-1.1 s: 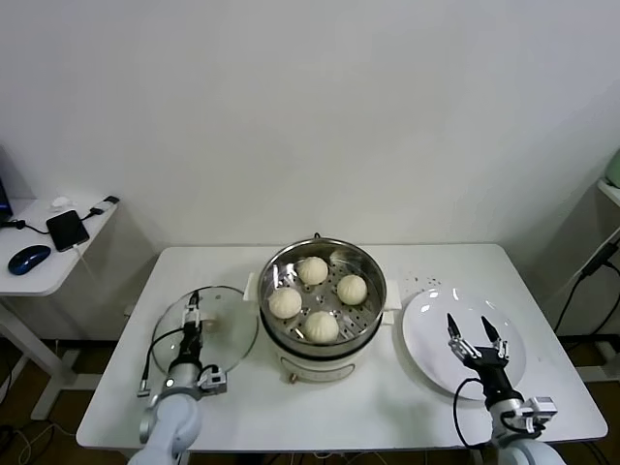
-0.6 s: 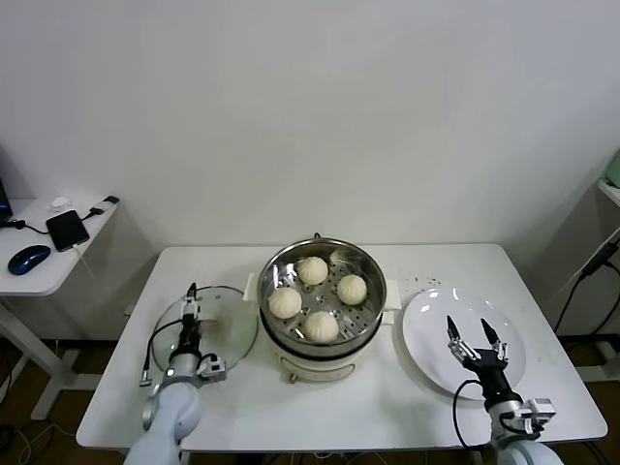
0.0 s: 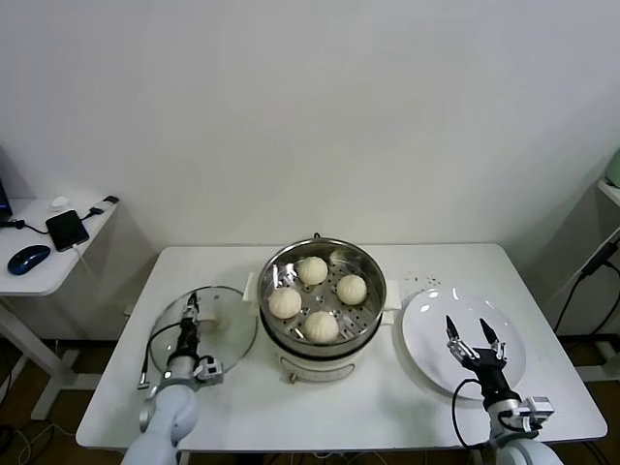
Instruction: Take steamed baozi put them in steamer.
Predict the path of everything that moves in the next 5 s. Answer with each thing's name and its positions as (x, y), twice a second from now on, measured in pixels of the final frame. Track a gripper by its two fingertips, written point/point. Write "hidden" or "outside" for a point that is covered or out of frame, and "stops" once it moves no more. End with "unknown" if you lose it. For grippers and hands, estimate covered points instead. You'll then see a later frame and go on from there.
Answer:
glass lid with white handle: (203, 332) (195, 336) (182, 333) (165, 315) (186, 292) (233, 288) (284, 288) (324, 289) (323, 292) stops
robot's left gripper: (193, 293)/(196, 307) (188, 305)/(189, 308) (173, 305)/(173, 307) (148, 279)/(149, 282) (151, 259)/(153, 262) (222, 230)/(224, 233) (295, 238)/(296, 241) (313, 246)/(314, 249) (314, 248)/(314, 251) (313, 251)/(314, 254) (315, 253)/(315, 256)

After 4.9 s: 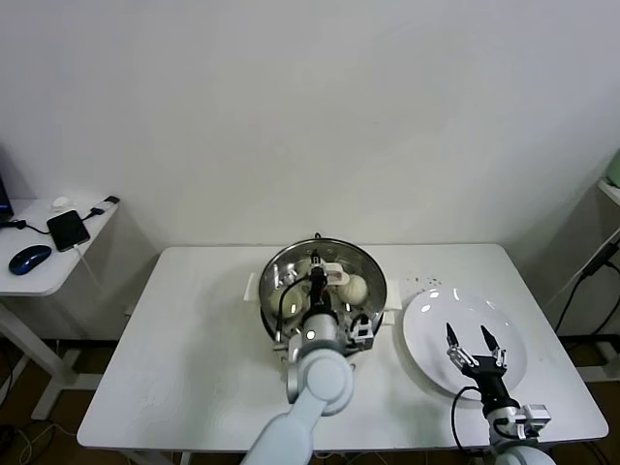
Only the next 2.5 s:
robot's left gripper: (314, 253)/(314, 256) (323, 250)/(324, 265) (318, 251)/(323, 281) (277, 252)/(294, 282) (222, 268)/(255, 292) (194, 324)/(236, 335)
robot's right gripper: (485, 330)/(450, 326) (485, 329)/(450, 325) (484, 329)/(450, 325) (476, 332)/(442, 329) (461, 337)/(427, 338) (452, 355)/(417, 355)

